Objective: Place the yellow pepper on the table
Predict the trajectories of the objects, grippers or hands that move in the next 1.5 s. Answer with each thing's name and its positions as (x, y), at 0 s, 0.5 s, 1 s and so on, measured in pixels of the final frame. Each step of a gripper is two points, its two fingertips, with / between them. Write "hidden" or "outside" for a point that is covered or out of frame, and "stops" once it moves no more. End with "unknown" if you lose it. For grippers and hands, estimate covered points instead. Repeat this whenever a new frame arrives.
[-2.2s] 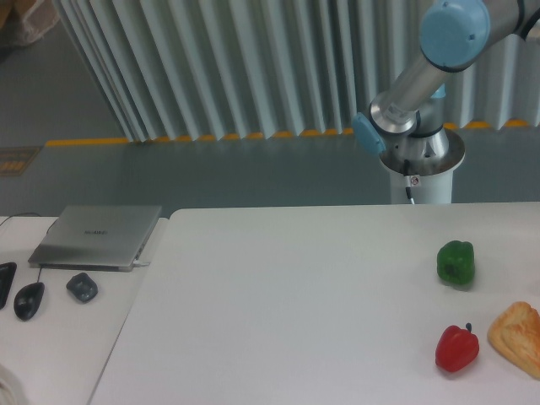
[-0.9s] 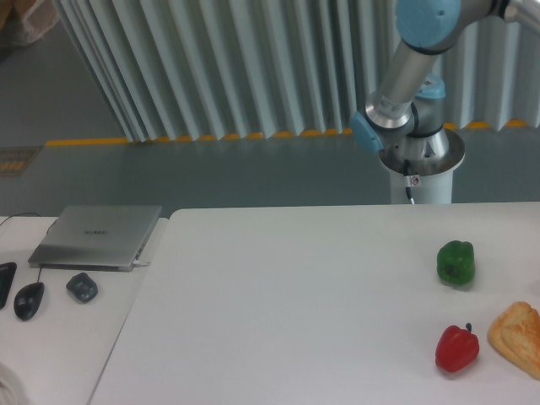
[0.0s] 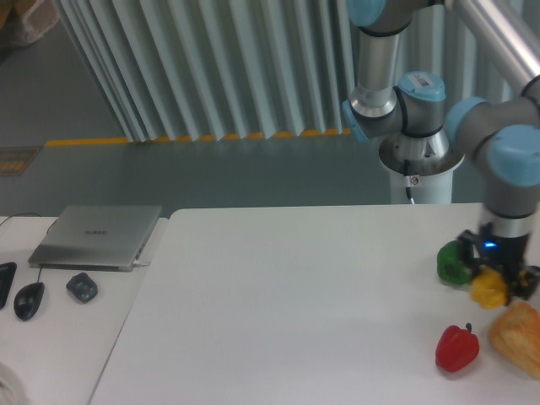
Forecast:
yellow bell pepper: (490, 288) (412, 288) (386, 288) (386, 296)
gripper: (504, 299)/(485, 289) (415, 299)/(400, 289) (390, 302)/(377, 292) (406, 307)/(372, 285)

